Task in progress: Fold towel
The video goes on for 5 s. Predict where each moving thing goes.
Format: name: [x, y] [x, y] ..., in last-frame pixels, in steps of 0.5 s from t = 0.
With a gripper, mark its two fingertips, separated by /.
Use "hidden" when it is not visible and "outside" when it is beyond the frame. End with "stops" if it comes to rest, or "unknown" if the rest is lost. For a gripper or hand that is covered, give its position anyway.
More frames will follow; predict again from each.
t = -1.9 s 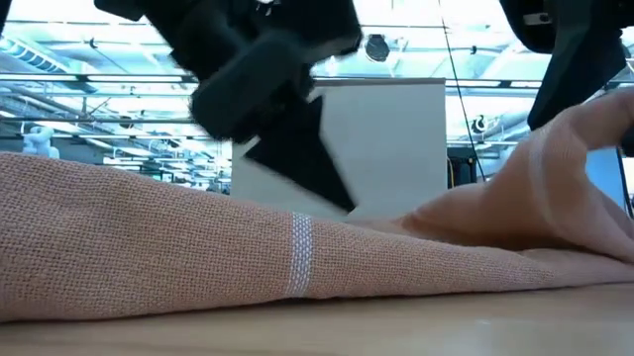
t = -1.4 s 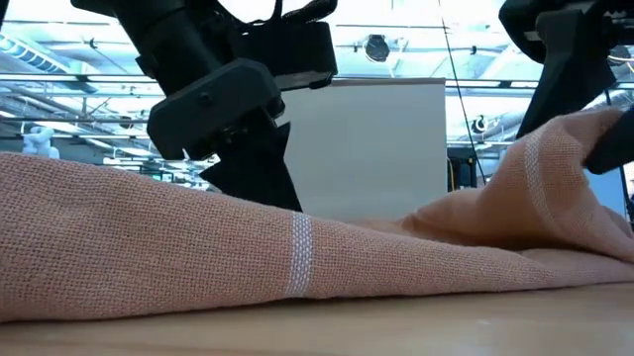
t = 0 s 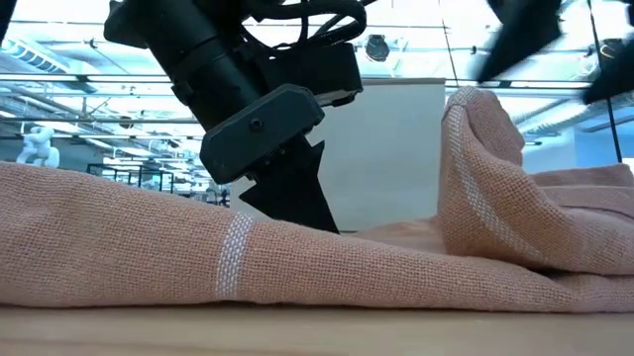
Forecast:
peach towel with white stripes: [322, 235] [326, 235] [329, 234] [332, 234] [333, 233] [333, 235] [332, 234] [326, 230] [331, 223] [322, 222] [317, 226]
left gripper: [336, 244]/[341, 240] [341, 244]/[346, 240] [345, 244]/[350, 240] [348, 244]/[353, 240] [348, 244]/[353, 240] [346, 244]/[351, 240] [321, 242]/[326, 239] [259, 237]/[265, 234] [281, 243]/[287, 239] [305, 242]/[311, 238] [301, 241]/[307, 237]
right gripper: [480, 80]/[584, 101] [554, 173]/[629, 194] [581, 172]/[632, 193] [580, 196]/[632, 212] [589, 198]/[632, 208] [611, 190]/[632, 200] [599, 181]/[610, 191] [538, 167]/[549, 180] [510, 137]/[515, 149] [453, 136]/[458, 147] [435, 132]/[447, 144]

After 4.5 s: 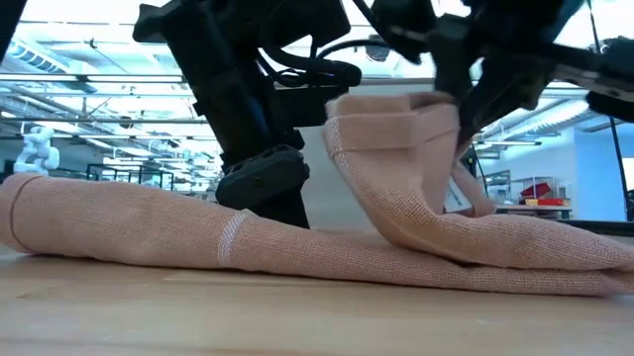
peach towel with white stripes: [322, 222] [317, 226] [312, 230] [309, 233] [308, 235] [308, 235] [351, 234] [423, 233] [439, 232] [445, 232] [453, 232]
left gripper: [305, 242]/[311, 238] [301, 241]/[307, 237] [297, 239]/[303, 235] [293, 213]/[298, 209] [281, 160]/[287, 157] [196, 149]/[215, 141] [148, 216]/[170, 203] [165, 244]/[178, 235] [177, 249]/[186, 242] [198, 252]/[207, 244] [223, 255]/[231, 246]
right gripper: [453, 136]/[458, 147] [435, 132]/[447, 144] [417, 128]/[437, 141] [393, 135]/[413, 147] [373, 172]/[382, 182] [374, 218]/[388, 228] [401, 221]/[415, 230] [462, 218]/[480, 226] [436, 160]/[460, 158] [414, 160]/[433, 159] [399, 177]/[412, 180]

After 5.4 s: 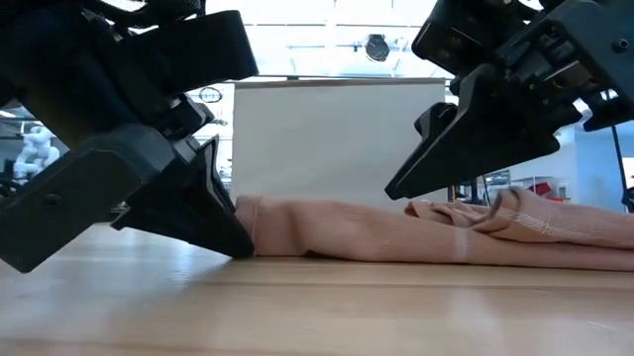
peach towel with white stripes: [460, 232] [464, 232] [466, 231] [446, 215] [428, 194] [430, 199] [434, 199] [442, 203] [448, 214] [450, 219] [457, 219]
left gripper: [243, 257]/[251, 248] [240, 259]/[249, 250] [242, 258]/[249, 248] [312, 178]/[313, 162] [404, 99]/[407, 85] [425, 124]/[430, 110] [438, 123]/[443, 110] [473, 130]/[478, 116] [510, 150]/[515, 138] [436, 135]/[443, 124] [353, 189]/[362, 162]
right gripper: [387, 191]/[394, 198] [413, 159]/[419, 166] [501, 184]/[531, 182] [477, 233]/[498, 242] [434, 221]/[444, 230] [471, 204]/[495, 207] [532, 214]/[576, 218] [517, 240]/[563, 256] [511, 240]/[558, 256] stops

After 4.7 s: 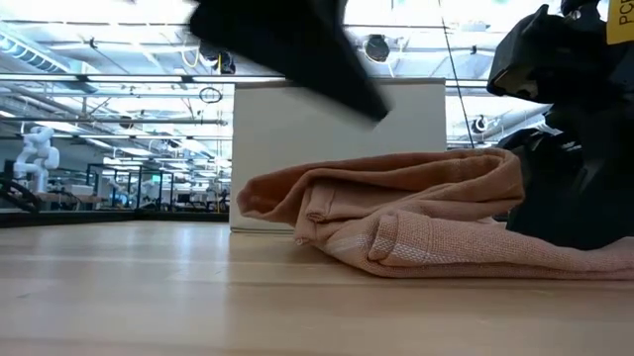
peach towel with white stripes: [450, 219] [462, 219] [462, 217] [465, 221] [466, 223] [466, 224] [466, 227] [466, 229] [466, 230] [492, 224] [513, 232]
left gripper: [377, 120]/[385, 110] [337, 235]/[346, 197] [335, 215]/[342, 182] [388, 194]/[386, 176] [412, 162]/[404, 150] [377, 123]/[370, 93] [364, 178]/[366, 162] [358, 212]/[365, 204] [359, 213]/[367, 205] [368, 214]/[375, 206] [396, 210]/[404, 202]
right gripper: [509, 240]/[556, 256] [509, 240]/[556, 256] [508, 240]/[555, 256] [508, 240]/[555, 256] [507, 236]/[553, 248] [490, 211]/[530, 210] [435, 167]/[454, 173] [390, 160]/[398, 169] [373, 199]/[382, 205] [408, 177]/[416, 182] [452, 205]/[461, 210]

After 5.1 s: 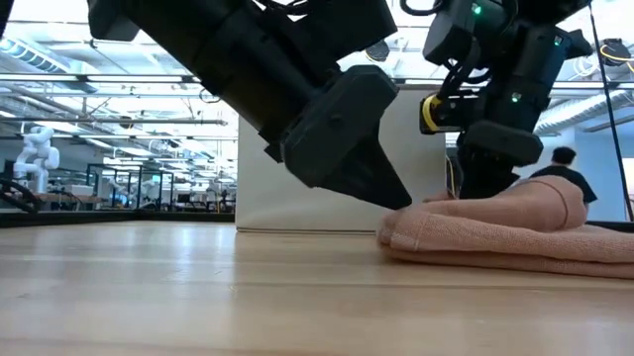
peach towel with white stripes: [517, 234] [515, 235] [515, 235] [516, 235] [517, 234] [517, 235] [524, 227] [531, 222] [521, 232] [511, 231] [502, 230]
left gripper: [402, 209]/[410, 201] [462, 176]/[469, 167] [483, 174]/[495, 161] [494, 173]/[520, 152] [520, 192]/[529, 178] [513, 249]/[521, 236] [481, 267]/[490, 256] [445, 266]/[454, 256] [419, 265]/[428, 255] [408, 255]/[417, 244] [409, 229]/[418, 211]
right gripper: [461, 214]/[470, 219] [453, 212]/[462, 217] [455, 190]/[466, 195] [483, 129]/[501, 133] [521, 163]/[568, 157] [532, 213]/[582, 229] [557, 194]/[580, 206] [573, 177]/[596, 195] [554, 217]/[598, 231] [526, 193]/[586, 199] [517, 200]/[559, 226]

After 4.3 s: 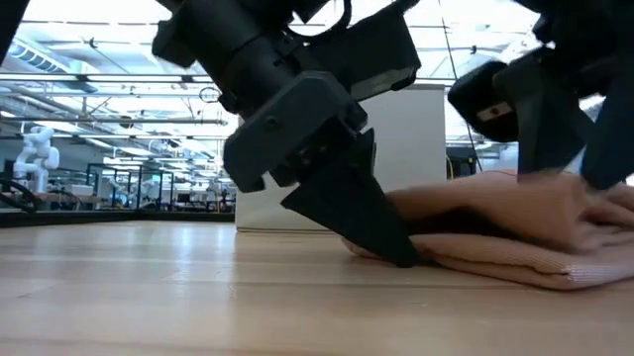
peach towel with white stripes: [515, 231] [506, 231] [497, 230] [487, 229] [484, 209] [480, 188] [482, 184] [484, 180] [485, 171] [474, 119] [394, 29]
left gripper: [407, 266]/[416, 257] [408, 240]/[417, 224] [410, 213]/[419, 192] [411, 187]/[420, 159] [416, 194]/[420, 167] [421, 202]/[419, 174] [426, 180]/[421, 160] [428, 150]/[422, 131] [433, 123]/[426, 104] [414, 48]/[409, 31] outside
right gripper: [530, 190]/[596, 188] [521, 197]/[570, 215] [511, 204]/[544, 243] [502, 212]/[517, 270] [486, 175]/[497, 213] [470, 137]/[477, 156] [479, 140]/[487, 159] [509, 163]/[519, 184] [532, 186]/[544, 209] [511, 101]/[519, 121] outside

